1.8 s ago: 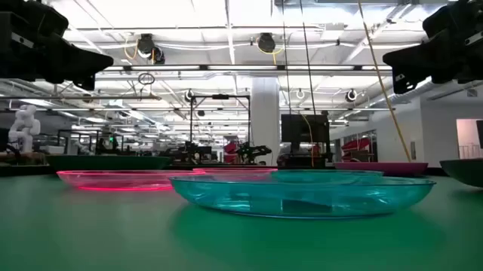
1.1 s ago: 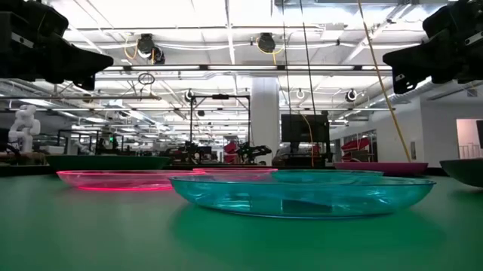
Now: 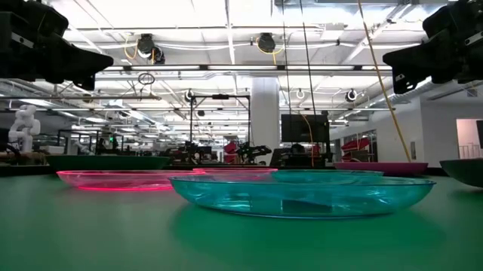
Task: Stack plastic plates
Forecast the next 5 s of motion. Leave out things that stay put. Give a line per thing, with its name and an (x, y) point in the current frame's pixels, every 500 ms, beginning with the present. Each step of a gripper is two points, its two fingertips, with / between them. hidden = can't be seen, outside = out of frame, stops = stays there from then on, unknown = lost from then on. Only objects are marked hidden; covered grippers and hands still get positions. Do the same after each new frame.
robot's left gripper: (112, 63)/(111, 63) (112, 63)/(111, 63) (112, 63)/(111, 63) (112, 63)/(111, 63) (112, 63)/(111, 63) (112, 63)/(111, 63) (112, 61)/(112, 60) (115, 41)/(115, 40) outside outside (169, 19)/(170, 18)
robot's right gripper: (387, 70)/(387, 70) (387, 70)/(387, 70) (387, 70)/(387, 70) (387, 70)/(387, 70) (387, 70)/(387, 71) (387, 70)/(387, 71) (387, 70)/(387, 70) (387, 69)/(387, 70) (387, 48)/(386, 48) (380, 8)/(380, 8) outside

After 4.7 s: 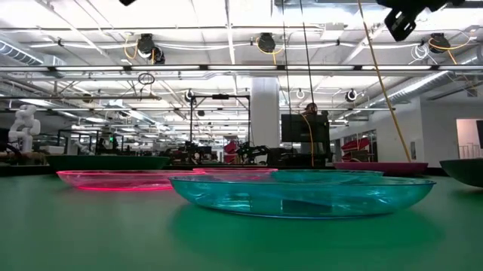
robot's left gripper: outside (169, 29)/(170, 29) (139, 49)/(144, 43) (103, 43)/(116, 32) (42, 16)/outside (172, 0)/outside (275, 5)/outside (326, 14)/outside (386, 69)/(421, 39) (438, 93)/(479, 58) (422, 94)/(455, 64)
robot's right gripper: outside outside (378, 12)/(378, 12) (384, 19)/(384, 20) (389, 26)/(389, 27) (392, 48)/(392, 49) (396, 51)/(397, 52) (397, 48)/(398, 49) (419, 48)/(420, 49) (431, 49)/(431, 50) (436, 48)/(436, 49)

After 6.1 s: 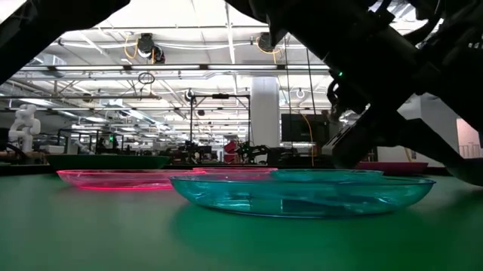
dark green plate: (469, 172) (470, 172) (472, 172) (472, 168) (467, 141) (456, 81) (417, 44) (276, 44) (228, 35) (180, 48) (135, 93)
transparent teal plate: (302, 196) (316, 197) (331, 197) (343, 198) stops
robot's left gripper: (465, 166)/outside outside outside outside outside (450, 91)/(451, 91) (318, 64)/(318, 64) (236, 51)/(236, 50) (201, 39)/(201, 39) (155, 48)/(155, 48) (104, 84)/(104, 84)
robot's right gripper: (433, 50)/(433, 54) (431, 49)/(431, 52) (431, 48)/(431, 52) (431, 48)/(431, 52) (400, 7)/(400, 12) (397, 1)/(397, 2) outside (391, 4)/(391, 4) (381, 2)/(381, 2) (377, 2)/(377, 2) (375, 5)/(375, 5)

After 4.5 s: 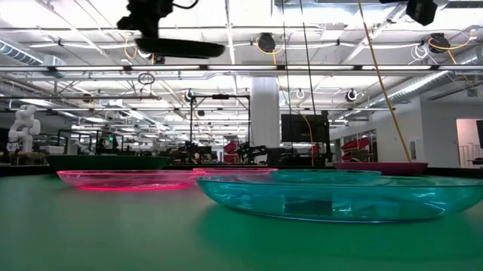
dark green plate: (180, 48) (135, 93) (125, 122) (130, 136) (113, 156) (109, 161) stops
robot's left gripper: (155, 48)/(155, 48) (104, 84)/(104, 84) (102, 107)/(102, 107) (102, 120)/(103, 120) (96, 119)/(99, 119) (90, 118)/(102, 119) (136, 112)/(147, 108) (167, 97)/(179, 89) (189, 76)/(201, 64) (193, 70)/(206, 56) (206, 62)/(218, 45)
robot's right gripper: (377, 2)/(377, 2) (375, 5)/(375, 5) (369, 12)/(369, 12) (367, 14)/(367, 14) (367, 14)/(367, 14) (369, 19)/(369, 19) (385, 45)/(385, 45) (395, 58)/(395, 59) (407, 64)/(406, 64) (422, 87)/(422, 88) (403, 87)/(405, 91)

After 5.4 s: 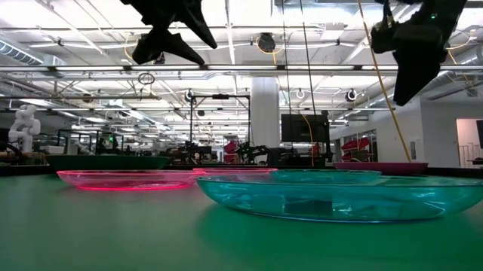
opaque magenta plate: (380, 168) (380, 168) (380, 168) (383, 165) (385, 161) (379, 166) (378, 168) (378, 168) (376, 166) (371, 161) (361, 145)
robot's left gripper: (205, 63)/(216, 48) (205, 65)/(216, 50) (204, 70)/(215, 56) (204, 70)/(215, 57) (204, 69)/(215, 55) (204, 69)/(215, 55) (204, 69)/(215, 55) (204, 68)/(214, 52) (204, 68)/(214, 53) (204, 70)/(215, 56) (204, 72)/(216, 59)
robot's right gripper: (396, 100)/(399, 104) (394, 112)/(395, 113) (393, 128)/(397, 129) (379, 139)/(381, 140) (384, 168)/(384, 166) (383, 170)/(383, 167) (391, 157)/(392, 155) (369, 164)/(372, 158) (369, 176)/(369, 172) (372, 160)/(372, 159) (365, 140)/(365, 140)

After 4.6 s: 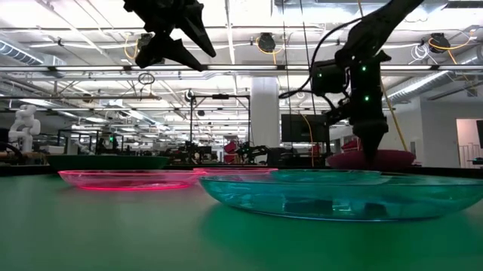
opaque magenta plate: (371, 160) (358, 142) (330, 129) (294, 111) (284, 113) (278, 108) (283, 102) (288, 90) (280, 79) (262, 70) (248, 63)
robot's left gripper: (204, 70)/(215, 56) (204, 73)/(216, 61) (209, 79)/(223, 65) (206, 93)/(225, 73) (230, 116)/(248, 96) (246, 117)/(254, 107) (252, 109)/(254, 106) (256, 102)/(259, 98) (264, 83)/(266, 80) (257, 63)/(259, 60) (213, 71)/(216, 69)
robot's right gripper: (373, 157)/(372, 157) (363, 135)/(363, 135) (352, 123)/(352, 123) (325, 111)/(324, 111) (318, 114)/(317, 114) (315, 113)/(315, 113) (319, 113)/(310, 109) (322, 92)/(310, 94) (323, 50)/(315, 65) (326, 21)/(323, 46) (332, 13)/(330, 40)

